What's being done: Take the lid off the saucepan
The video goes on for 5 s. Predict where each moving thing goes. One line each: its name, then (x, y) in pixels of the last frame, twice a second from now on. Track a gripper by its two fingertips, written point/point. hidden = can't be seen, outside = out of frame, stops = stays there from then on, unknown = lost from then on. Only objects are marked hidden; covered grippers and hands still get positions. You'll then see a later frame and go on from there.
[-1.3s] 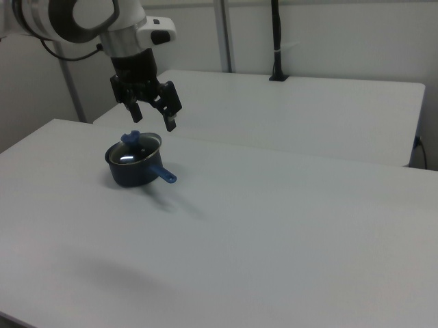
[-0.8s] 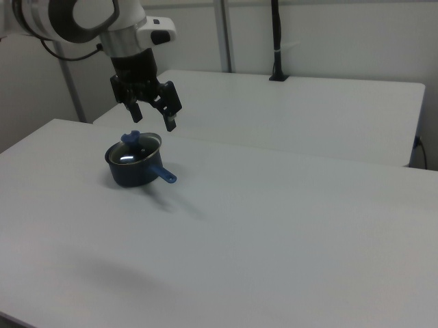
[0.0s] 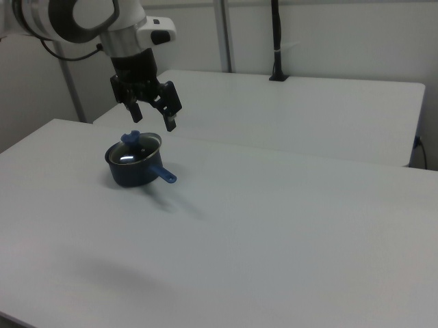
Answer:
glass lid with blue knob: (135, 148) (135, 148) (135, 148) (135, 148) (135, 148) (135, 148) (136, 148) (137, 145) (140, 127) (152, 156) (164, 200)
gripper: (172, 129)/(141, 121) (174, 128)/(140, 125) (140, 125)/(115, 119) (122, 127)/(113, 112) (120, 132)/(119, 112) (131, 146)/(129, 127) (135, 148)/(133, 133) (137, 142)/(135, 131) (142, 120)/(139, 109) (148, 134)/(135, 127) (178, 202)/(160, 195)

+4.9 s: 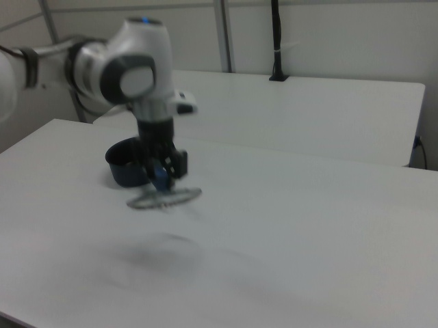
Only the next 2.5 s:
glass lid with blue knob: (164, 195) (166, 220) (167, 245) (168, 256) stops
gripper: (172, 189)/(154, 182) (181, 240)/(163, 233) (181, 246)/(157, 235) (183, 216)/(157, 202) (160, 147)/(137, 134) (151, 131)/(130, 119)

